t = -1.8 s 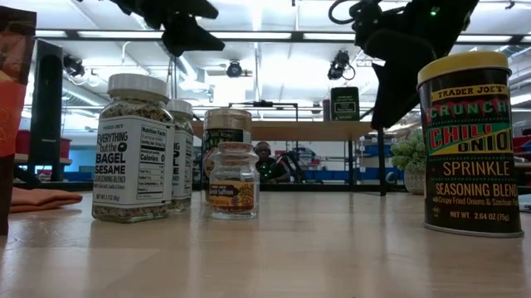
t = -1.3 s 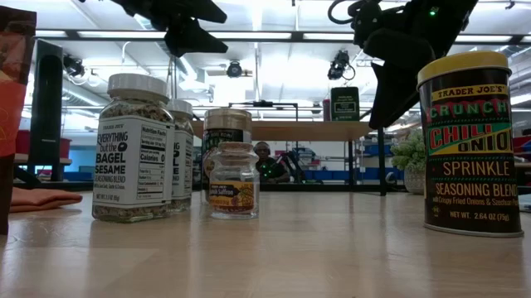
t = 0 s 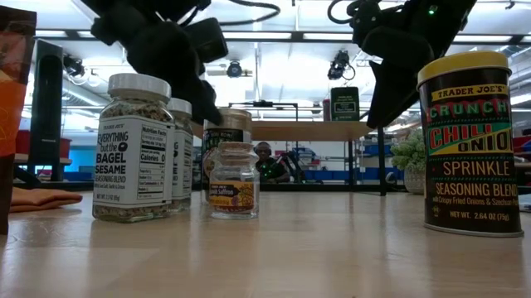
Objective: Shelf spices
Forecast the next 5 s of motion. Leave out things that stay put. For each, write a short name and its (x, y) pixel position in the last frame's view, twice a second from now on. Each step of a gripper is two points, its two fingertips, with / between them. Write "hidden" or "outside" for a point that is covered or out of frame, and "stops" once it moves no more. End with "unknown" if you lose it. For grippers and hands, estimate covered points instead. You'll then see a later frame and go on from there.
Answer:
robot's left gripper: (230, 134)/(221, 122) (244, 139)/(240, 126) (243, 139)/(239, 126) (242, 140)/(238, 127) (241, 138)/(239, 129) (249, 122)/(246, 109) (242, 124)/(238, 112) (242, 127)/(238, 115) (250, 119)/(247, 106) (253, 115)/(251, 102) (253, 118)/(247, 100)

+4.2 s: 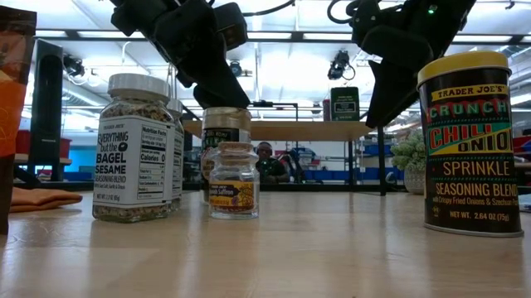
spice jar with tan lid: (226, 156) (226, 156) (226, 156) (226, 156) (226, 154) (228, 141) (226, 120) (221, 95) (220, 86) (225, 101) (224, 104)
robot's left gripper: (251, 118)/(249, 105) (254, 115)/(250, 101) (249, 120)/(244, 104) (233, 140)/(225, 128) (239, 133)/(232, 121) (240, 129)/(234, 117) (242, 86)/(240, 73) (235, 55)/(239, 45) (222, 68)/(228, 58) (226, 99)/(234, 91) (223, 99)/(232, 91)

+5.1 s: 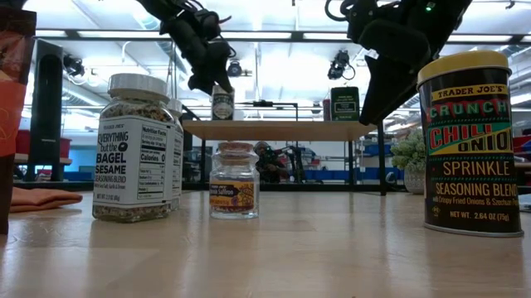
robot's left gripper: (223, 98)/(231, 91) (222, 99)/(230, 91) (222, 98)/(230, 91) (222, 98)/(231, 90) (219, 92)/(229, 84) (209, 54)/(214, 34) (181, 24)/outside (175, 67)/(166, 39) (179, 58)/(171, 22) (186, 73)/(180, 48) (184, 79)/(178, 53)
robot's right gripper: (362, 123)/(371, 123) (362, 123)/(371, 123) (362, 123)/(371, 123) (362, 123)/(371, 123) (363, 123)/(371, 123) (361, 122)/(370, 122) (352, 117)/(362, 120) (330, 101)/(343, 110) (329, 101)/(343, 109) (328, 100)/(341, 109) (323, 96)/(337, 106)

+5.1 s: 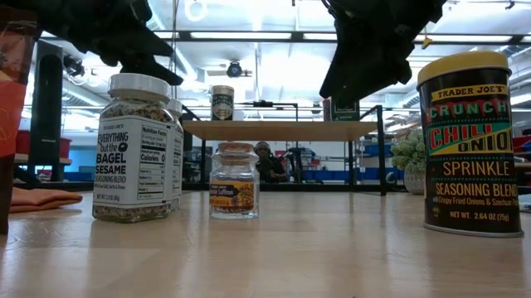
bagel seasoning jar with white lid: (158, 155) (158, 155) (158, 155) (165, 155) (173, 156) (181, 157) (181, 157) (184, 153) (201, 132) (219, 114) (238, 100)
robot's left gripper: (183, 80)/(173, 52) (152, 107)/(126, 74) (152, 128)/(126, 106) (168, 142)/(142, 122) (179, 133)/(149, 104) (187, 130)/(168, 108) (195, 130)/(176, 110) (198, 132)/(187, 119) (203, 122)/(194, 111) (239, 65)/(234, 53) (254, 40)/(256, 32)

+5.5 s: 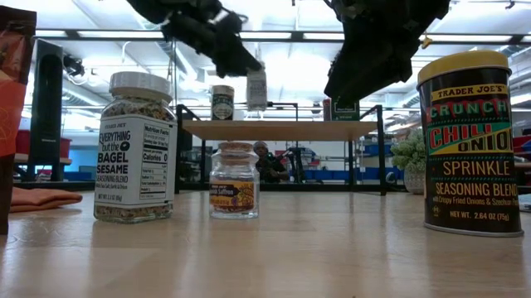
bagel seasoning jar with white lid: (256, 86) (262, 95) (261, 101) stops
robot's left gripper: (257, 71)/(260, 65) (265, 84)/(268, 78) (262, 88)/(266, 83) (262, 90)/(265, 84) (261, 90)/(265, 85) (261, 91)/(265, 84) (262, 87)/(268, 81) (248, 64)/(253, 56) (205, 32)/(209, 21) (166, 41)/(159, 21) (172, 77)/(169, 54)
robot's right gripper: (328, 94)/(339, 105) (328, 95)/(339, 105) (329, 95)/(339, 105) (329, 95)/(339, 105) (329, 95)/(339, 105) (329, 95)/(339, 105) (329, 95)/(339, 105) (329, 95)/(339, 105) (327, 93)/(338, 104) (316, 82)/(327, 96) (312, 78)/(325, 93)

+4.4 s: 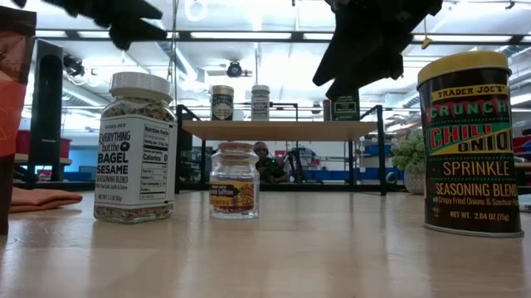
robot's left gripper: (168, 35)/(163, 16) (169, 74)/(165, 51) (183, 62)/(171, 34) (192, 55)/(162, 35) (182, 59)/(137, 41) (168, 96)/(117, 79) (172, 75)/(124, 44) (171, 99)/(123, 76) (175, 99)/(121, 79) (173, 129)/(119, 119) (177, 128)/(139, 122)
robot's right gripper: (316, 83)/(328, 96) (312, 78)/(325, 94) (312, 78)/(325, 93) (312, 78)/(325, 93) (314, 78)/(326, 94) (317, 75)/(328, 93) stops

